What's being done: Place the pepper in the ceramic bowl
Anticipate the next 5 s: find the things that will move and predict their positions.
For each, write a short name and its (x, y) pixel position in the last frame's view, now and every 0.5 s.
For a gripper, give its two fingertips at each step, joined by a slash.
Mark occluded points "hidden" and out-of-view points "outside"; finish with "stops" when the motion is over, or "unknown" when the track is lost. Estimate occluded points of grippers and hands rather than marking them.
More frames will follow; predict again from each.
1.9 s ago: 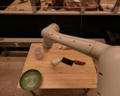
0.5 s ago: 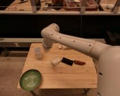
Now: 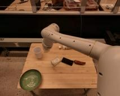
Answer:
robot's right gripper: (45, 53)/(43, 48) (45, 53)/(43, 48) (57, 45)/(56, 40) (77, 49)/(77, 47) (78, 50)/(77, 48) (79, 58)/(79, 57) (79, 58)/(79, 57) (81, 60)/(80, 58) (81, 64)/(79, 56) (80, 65)/(78, 55) (80, 66)/(78, 56)

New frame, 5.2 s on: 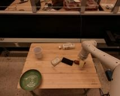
dark red pepper: (80, 63) (80, 63) (80, 63) (75, 61) (67, 59) (59, 56) (45, 60) (38, 65) (36, 67) (32, 69) (30, 70)
robot's right gripper: (79, 66)/(77, 56) (78, 65)/(77, 58) (77, 65)/(77, 59) (77, 64)/(77, 60) (76, 62)/(75, 57) (61, 58)/(60, 53) (40, 63)/(38, 58) (38, 68)/(35, 63) (38, 70)/(34, 66) (34, 73)/(29, 68) (31, 74)/(26, 70)

